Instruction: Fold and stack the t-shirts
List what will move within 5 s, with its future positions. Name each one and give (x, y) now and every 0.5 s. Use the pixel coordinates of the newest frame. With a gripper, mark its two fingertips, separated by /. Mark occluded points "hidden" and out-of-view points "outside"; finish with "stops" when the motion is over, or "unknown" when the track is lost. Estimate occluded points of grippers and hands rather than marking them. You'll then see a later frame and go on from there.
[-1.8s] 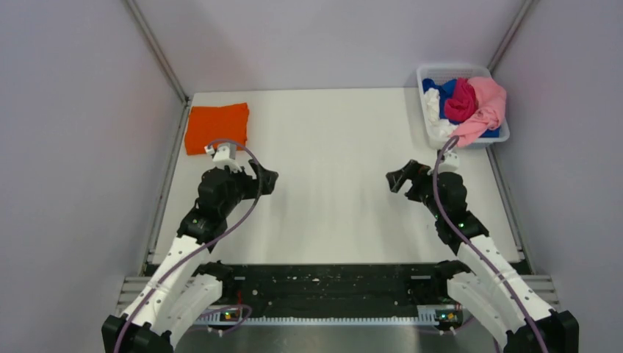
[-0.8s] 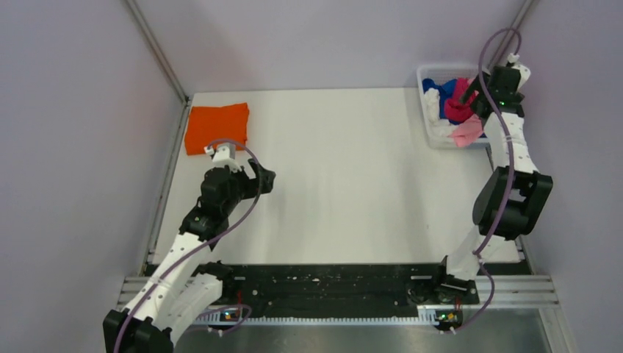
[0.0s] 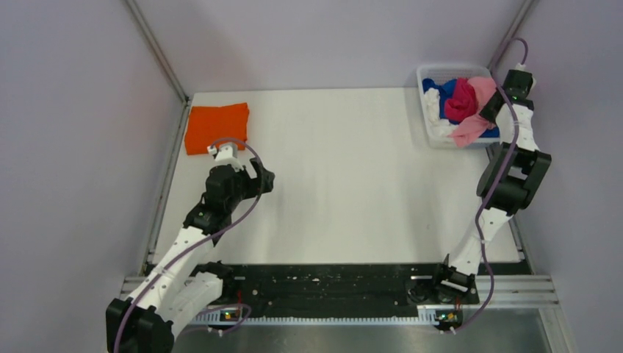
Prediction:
light pink t-shirt: (482, 111) (489, 97) (494, 62) (371, 121) (327, 172) (340, 186) (340, 186) (340, 184) (335, 182) (320, 183) (306, 210)
robot's left gripper: (248, 180)/(273, 174) (247, 179)/(272, 173) (248, 178)/(273, 172) (233, 184)/(256, 171) (218, 194)/(240, 175) (269, 201)/(290, 192) (287, 216)/(303, 213) (299, 203)/(299, 203) (288, 157)/(288, 157) (217, 119)/(217, 119) (239, 121)/(240, 121)
robot's right gripper: (484, 117)/(488, 119) (499, 83)/(500, 84) outside (350, 65)/(351, 65) (384, 166)/(405, 172) (383, 198)/(407, 205) (359, 230)/(382, 231) (375, 224)/(375, 224) (400, 176)/(400, 176) (473, 152)/(473, 152) (416, 152)/(416, 152)

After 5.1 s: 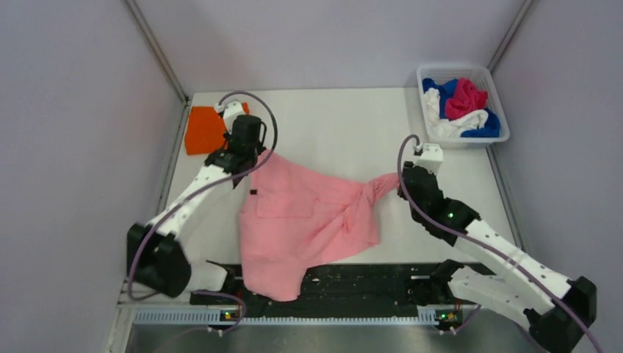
light pink t-shirt: (303, 219) (310, 218) (312, 217) (330, 182) (330, 178) (330, 178) (330, 178) (330, 178) (330, 178) (332, 179) (343, 173)
robot's left gripper: (248, 144)/(253, 142) (255, 172)/(279, 160) (288, 204)/(309, 193) (288, 163)/(309, 153) (271, 200)/(297, 192) (268, 241)/(293, 235) (270, 247)/(294, 242) (281, 241)/(294, 239) (287, 246)/(298, 246) (292, 228)/(292, 228) (263, 168)/(263, 168)
robot's right gripper: (406, 175)/(416, 176) (383, 177)/(409, 182) (340, 211)/(363, 211) (360, 172)/(383, 177) (355, 182)/(371, 182) (362, 186)/(372, 187) (372, 187)/(372, 187) (394, 188)/(394, 188) (403, 191)/(403, 191) (403, 192)/(404, 192) (419, 167)/(419, 168)

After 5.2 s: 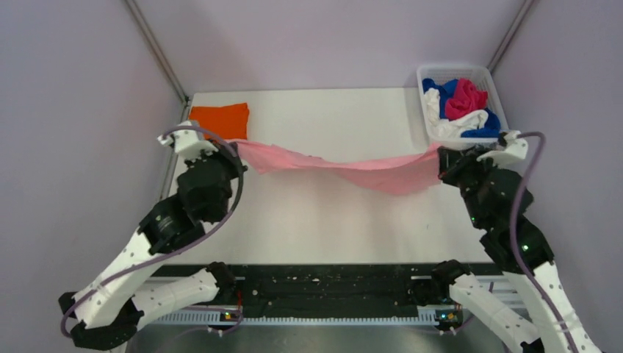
light pink t-shirt: (350, 168) (314, 182) (321, 211) (334, 207) (332, 198) (329, 187) stops
robot's left gripper: (233, 143)/(233, 143) (142, 106)/(142, 106) (164, 106)/(164, 106) (235, 101)/(235, 101) (262, 92)/(262, 92) (262, 101)/(283, 97) (280, 117)/(300, 106) (291, 127)/(308, 115) (304, 120)/(319, 106) (313, 104)/(323, 86) (312, 99)/(329, 86)
robot's right gripper: (441, 146)/(441, 146) (488, 140)/(488, 140) (498, 159)/(498, 159) (452, 155)/(453, 155) (428, 140)/(428, 140) (404, 110)/(422, 117) (377, 135)/(402, 142) (373, 151)/(397, 157) (374, 151)/(398, 157) (375, 152)/(399, 158) (378, 148)/(403, 154)

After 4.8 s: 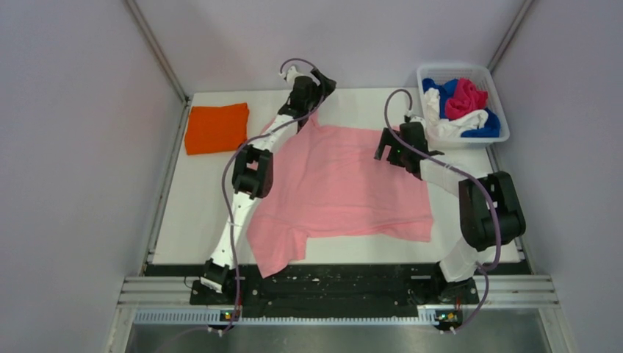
light pink t-shirt: (329, 185) (329, 184) (329, 184) (328, 176) (327, 171) stops
robot's left gripper: (318, 97)/(332, 82) (291, 105)/(313, 94) (278, 172)/(301, 162) (273, 164)/(294, 151) (273, 151)/(293, 138) (269, 188)/(294, 178) (255, 253)/(275, 246) (264, 252)/(274, 249) (271, 249)/(271, 249) stops
robot's right gripper: (377, 153)/(401, 159) (381, 151)/(407, 158) (379, 176)/(404, 183) (376, 165)/(401, 171) (377, 155)/(401, 162) (399, 170)/(419, 186) (409, 179)/(429, 198) (411, 185)/(432, 203) (417, 199)/(438, 217) (419, 208)/(431, 218) (416, 208)/(422, 213)

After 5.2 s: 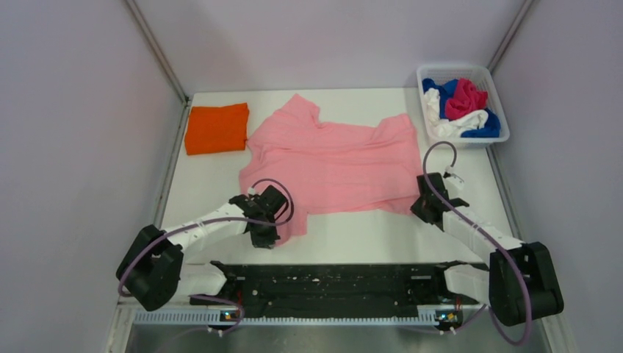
light pink t-shirt: (327, 171) (327, 172) (328, 175) (332, 169) (336, 161) (334, 157) (333, 156) (332, 161) (328, 175) (326, 193) (326, 194)
robot's left gripper: (271, 246)/(271, 246) (267, 245)/(267, 245) (262, 250)/(262, 250) (287, 205)/(287, 205) (268, 165)/(268, 165) (262, 148)/(262, 148) (245, 138)/(269, 127) (278, 181)/(297, 168) (273, 202)/(293, 189) (265, 237)/(287, 224) (258, 196)/(282, 183)
robot's right gripper: (418, 209)/(420, 211) (423, 218)/(423, 218) (422, 230)/(423, 230) (416, 210)/(416, 211) (420, 190)/(420, 190) (422, 179)/(422, 179) (413, 159)/(434, 173) (369, 176)/(393, 184) (364, 198)/(388, 206) (370, 223)/(394, 232) (375, 193)/(401, 202)

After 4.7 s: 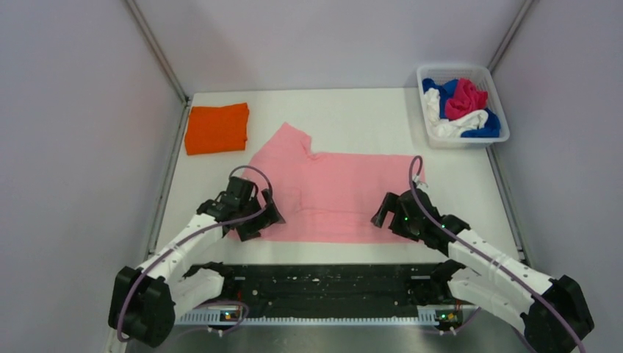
robot's left gripper: (261, 234)/(283, 221) (261, 162)/(285, 150) (273, 126)/(295, 120) (283, 127)/(294, 125) (286, 129)/(287, 129) (285, 132)/(285, 132) (284, 125)/(284, 125) (286, 132)/(286, 132) (284, 131)/(284, 131) (279, 141)/(279, 141) (268, 163)/(268, 163)
robot's right gripper: (373, 219)/(397, 228) (373, 193)/(399, 202) (372, 191)/(398, 198) (373, 195)/(399, 202) (381, 188)/(407, 196) (396, 146)/(420, 156) (399, 149)/(422, 156) (408, 153)/(423, 158) (416, 160)/(420, 161) (416, 158)/(417, 158) (420, 161)/(420, 162)

